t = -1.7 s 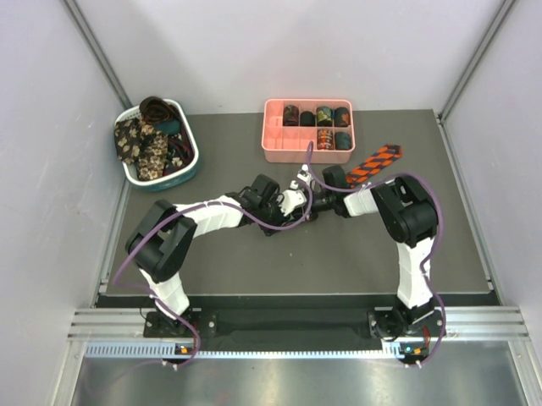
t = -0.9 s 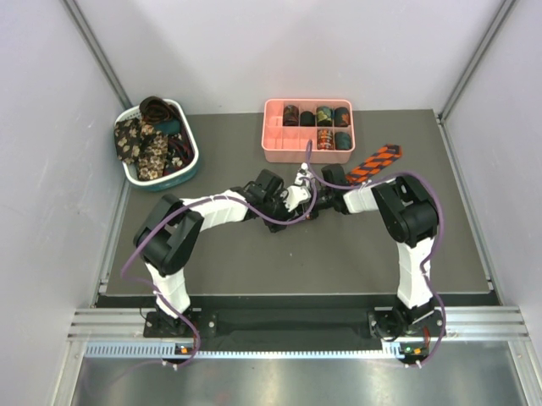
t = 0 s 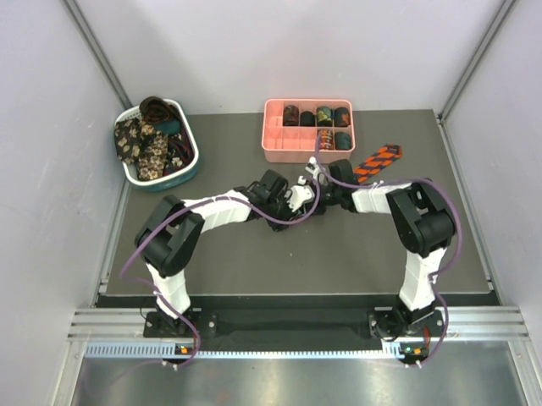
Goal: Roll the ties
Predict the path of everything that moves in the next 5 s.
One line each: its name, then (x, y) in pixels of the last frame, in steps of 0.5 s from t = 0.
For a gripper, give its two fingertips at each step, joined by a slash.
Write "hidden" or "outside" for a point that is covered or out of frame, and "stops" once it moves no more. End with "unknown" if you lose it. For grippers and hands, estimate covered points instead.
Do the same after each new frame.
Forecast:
robot's left gripper: (282, 220)/(287, 227) (282, 222)/(286, 229) (275, 224)/(280, 230) (272, 226)/(278, 232) (272, 227)/(278, 232) (272, 227)/(278, 233) (270, 230)/(277, 236) (269, 230)/(277, 238) (276, 213)/(294, 228) (226, 173)/(253, 176) (205, 187)/(230, 178)
robot's right gripper: (287, 215)/(297, 215) (304, 202)/(316, 204) (318, 210)/(333, 212) (292, 239)/(308, 228) (254, 257)/(264, 241) (256, 241)/(262, 228) (267, 236)/(271, 224) (272, 233)/(273, 229) (272, 233)/(274, 229) stops

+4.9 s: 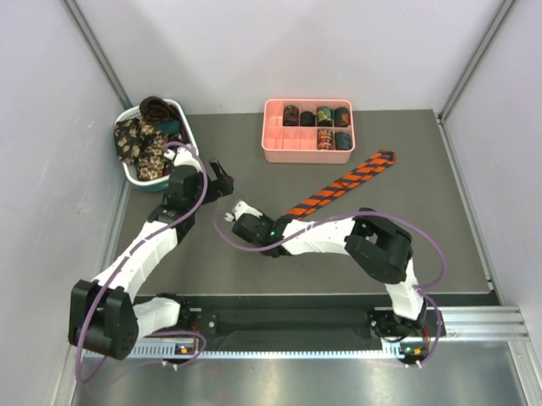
robot's left gripper: (206, 187)/(231, 179) (210, 194)/(234, 186) (239, 203)/(262, 204) (262, 208)/(280, 220) (278, 207)/(292, 226) (276, 212)/(289, 230) (279, 219)/(286, 230) (277, 220)/(284, 229) (275, 214)/(288, 230) (283, 211)/(294, 226) (283, 213)/(293, 226)
robot's right gripper: (273, 230)/(276, 226) (276, 226)/(280, 223) (280, 223)/(283, 221) (284, 221)/(287, 220) (283, 221)/(285, 221) (282, 220)/(284, 220) (282, 219)/(284, 219) (283, 218)/(285, 218) (286, 216)/(288, 216) stops

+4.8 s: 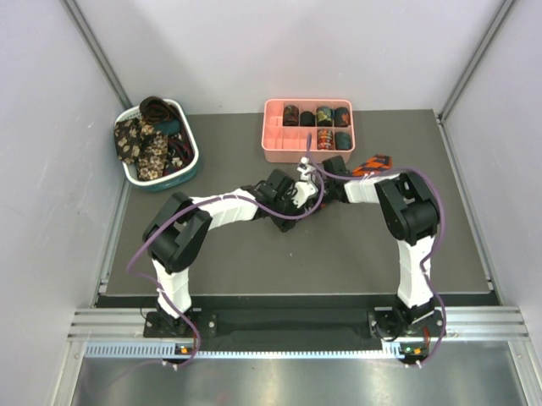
robot's left gripper: (283, 213)/(293, 226) (285, 215)/(292, 225) (286, 216)/(291, 224) (286, 216)/(291, 224) (286, 216)/(292, 223) (286, 216)/(292, 223) (286, 217)/(292, 224) (285, 218)/(292, 225) (284, 224)/(291, 231) stops
robot's right gripper: (287, 217)/(289, 217) (289, 219)/(291, 218) (288, 216)/(293, 216) (306, 209)/(312, 211) (322, 222)/(331, 221) (302, 256)/(313, 249) (265, 257)/(273, 245) (272, 236)/(277, 223) (274, 231)/(278, 219) (281, 230)/(285, 220) (284, 227)/(286, 223)

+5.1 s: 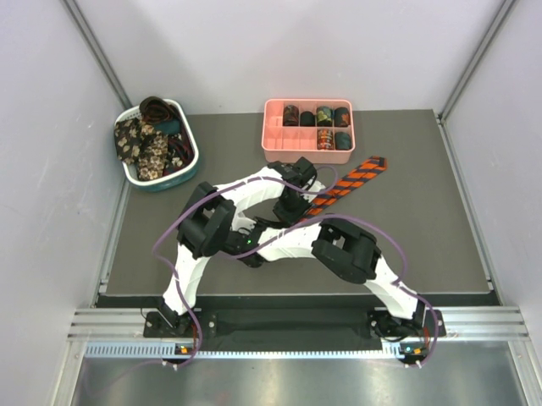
robot's left gripper: (284, 225)/(291, 231) (282, 211)/(298, 224) (242, 177)/(268, 181) (225, 188)/(249, 183) (224, 192)/(246, 187) (263, 199)/(284, 210) (283, 211)/(297, 227) (291, 214)/(302, 230) (295, 212)/(305, 227) (298, 217)/(304, 225) (298, 217)/(303, 225)
robot's right gripper: (284, 227)/(286, 223) (284, 228)/(286, 223) (285, 226)/(288, 222) (287, 228)/(291, 224) (289, 225)/(293, 223) (291, 224)/(293, 223) (293, 222)/(295, 222) (298, 219)/(300, 220) (298, 220)/(300, 220) (299, 219)/(301, 220) (300, 213)/(305, 214)

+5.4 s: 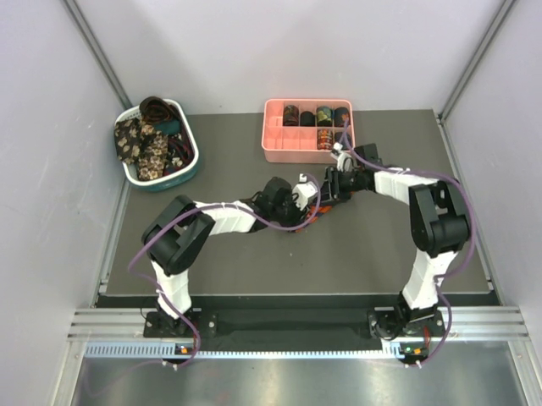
robot's left gripper: (297, 217)/(303, 224) (297, 217)/(303, 223) (296, 217)/(303, 224) (297, 218)/(304, 224) (297, 218)/(304, 225) (296, 219)/(303, 225) (295, 221)/(302, 227) (295, 222)/(302, 228) (295, 221)/(303, 229) (296, 219)/(307, 231) (282, 181)/(305, 195)
robot's right gripper: (313, 203)/(318, 203) (321, 222)/(329, 220) (310, 245)/(319, 239) (272, 266)/(279, 255) (275, 237)/(281, 227) (285, 231)/(290, 220) (291, 226)/(295, 214) (295, 223)/(297, 217) stops

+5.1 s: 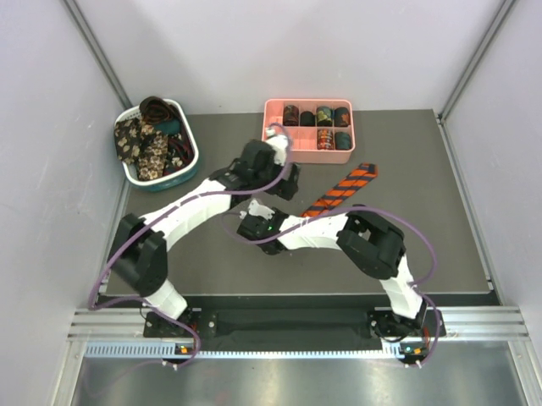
robot's left gripper: (270, 177)/(295, 188) (224, 181)/(251, 174) (221, 190)/(247, 183) (253, 199)/(277, 205) (275, 207)/(295, 225) (290, 206)/(305, 225) (298, 209)/(309, 223) (302, 214)/(308, 223) stops
robot's right gripper: (295, 227)/(298, 222) (296, 227)/(300, 222) (292, 223)/(296, 219) (292, 223)/(296, 221) (295, 220)/(298, 220) (299, 219)/(301, 219) (299, 219)/(302, 219) (300, 219)/(302, 219) (300, 214)/(305, 215) (316, 195)/(326, 196) (320, 224)/(336, 218)

